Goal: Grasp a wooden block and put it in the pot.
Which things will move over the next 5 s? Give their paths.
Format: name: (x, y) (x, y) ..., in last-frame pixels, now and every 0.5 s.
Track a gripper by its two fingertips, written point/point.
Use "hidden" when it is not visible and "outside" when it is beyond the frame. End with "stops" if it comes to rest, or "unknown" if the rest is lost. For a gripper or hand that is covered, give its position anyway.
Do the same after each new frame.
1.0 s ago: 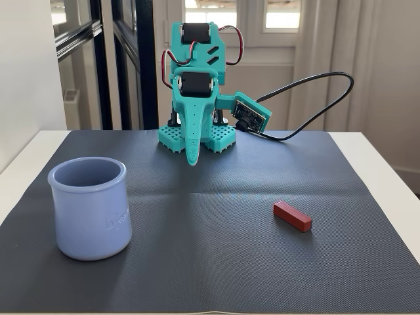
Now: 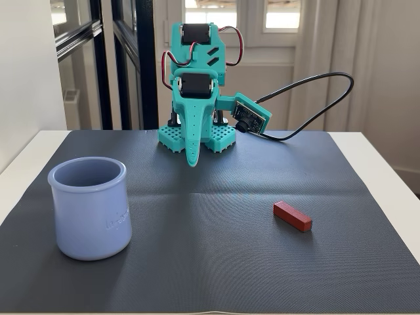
red wooden block: (293, 217) (293, 217) (293, 217) (293, 217) (293, 217) (293, 217) (293, 217) (294, 217) (296, 216) (297, 215) (255, 174)
gripper: (192, 164)/(192, 164) (192, 164)/(192, 164) (219, 151)/(219, 151) (264, 162)/(264, 162) (288, 197)/(288, 197) (306, 206)/(289, 211) (309, 219)/(291, 224) (312, 226)/(293, 232) (302, 223)/(288, 227) (300, 222)/(294, 223) (295, 187)/(289, 188)

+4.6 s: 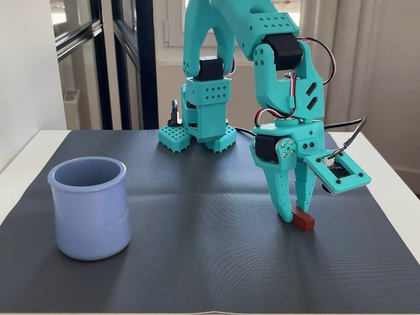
red wooden block: (297, 215) (244, 164) (188, 122) (116, 119) (98, 144) (86, 153) (76, 179) hidden hidden hidden hidden
gripper: (301, 221)/(294, 223) (284, 172)/(278, 173) (179, 132)/(172, 129) (104, 127)/(97, 123) (102, 156)/(95, 153) (89, 155)/(83, 152) (92, 156)/(80, 151) (127, 137)/(126, 136) (184, 123)/(184, 122) (213, 139)/(213, 139) (219, 160)/(220, 160)

